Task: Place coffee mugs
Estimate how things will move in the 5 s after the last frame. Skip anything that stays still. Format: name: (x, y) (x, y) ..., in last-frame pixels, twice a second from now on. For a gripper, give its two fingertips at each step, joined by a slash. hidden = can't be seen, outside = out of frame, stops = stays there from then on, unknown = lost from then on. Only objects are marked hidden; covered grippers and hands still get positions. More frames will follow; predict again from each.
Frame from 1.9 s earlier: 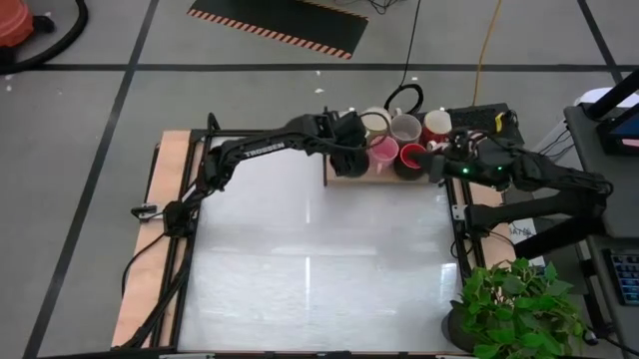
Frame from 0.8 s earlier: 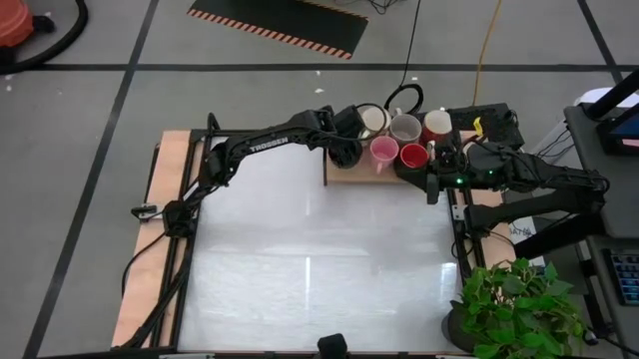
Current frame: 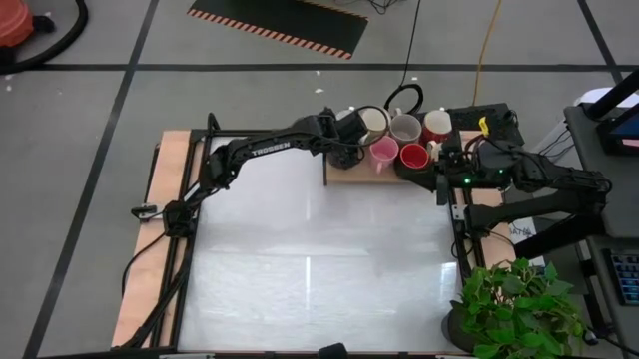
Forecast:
robot's left gripper: (342, 135)/(346, 143) (348, 134)/(354, 143) (334, 108)/(342, 117) (326, 100)/(334, 108) (318, 105)/(326, 113) (287, 124)/(290, 131) (308, 118)/(310, 122) (311, 133)/(314, 136) (319, 147)/(321, 151) (326, 154)/(328, 157) (329, 163)/(330, 166)
robot's right gripper: (403, 175)/(403, 175) (397, 176)/(397, 176) (395, 173)/(395, 173) (395, 170)/(395, 170) (390, 164)/(390, 164) (327, 173)/(327, 173) (339, 104)/(339, 104) (347, 101)/(347, 101) (346, 111)/(346, 111) (343, 117)/(343, 117) (342, 122)/(342, 122)

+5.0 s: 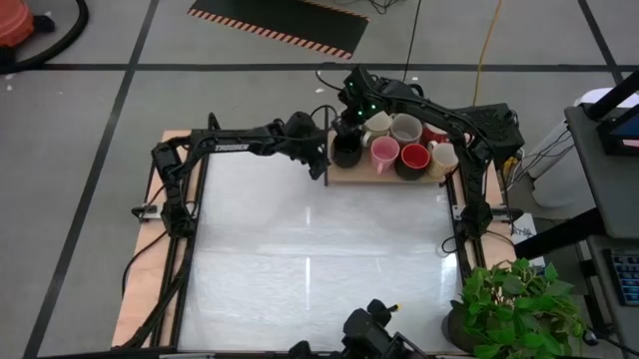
robot's left gripper: (329, 163)/(330, 166) (306, 158)/(308, 162) (303, 155)/(306, 159) (305, 161)/(307, 165) (296, 149)/(298, 153) (279, 121)/(281, 127) (262, 140)/(263, 146) (269, 152)/(269, 152) (269, 178)/(269, 178) (271, 197)/(271, 197) (260, 208)/(260, 208)
robot's right gripper: (342, 122)/(342, 122) (343, 128)/(343, 128) (343, 139)/(343, 139) (340, 128)/(340, 128) (343, 110)/(343, 110) (360, 121)/(360, 121) (363, 148)/(363, 148) (365, 171)/(365, 171) (366, 183)/(366, 183) (367, 203)/(367, 203) (370, 218)/(370, 218)

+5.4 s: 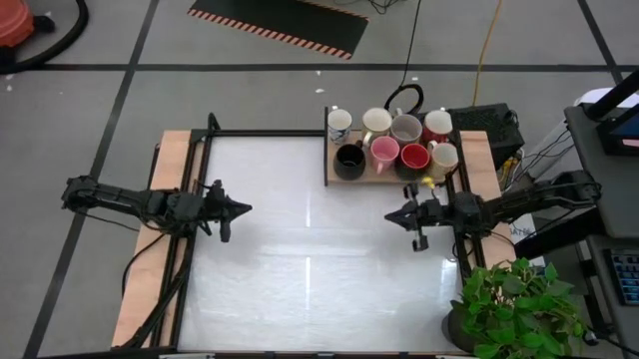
robot's left gripper: (253, 209)/(253, 209) (248, 205)/(248, 205) (243, 202)/(243, 202) (242, 200)/(242, 200) (242, 201)/(242, 201) (244, 205)/(244, 205) (252, 213)/(252, 213) (249, 211)/(249, 211) (250, 211)/(250, 211) (251, 204)/(251, 204) (251, 204)/(251, 204)
robot's right gripper: (384, 219)/(384, 219) (388, 217)/(388, 217) (399, 206)/(399, 206) (400, 208)/(400, 208) (401, 219)/(401, 219) stops

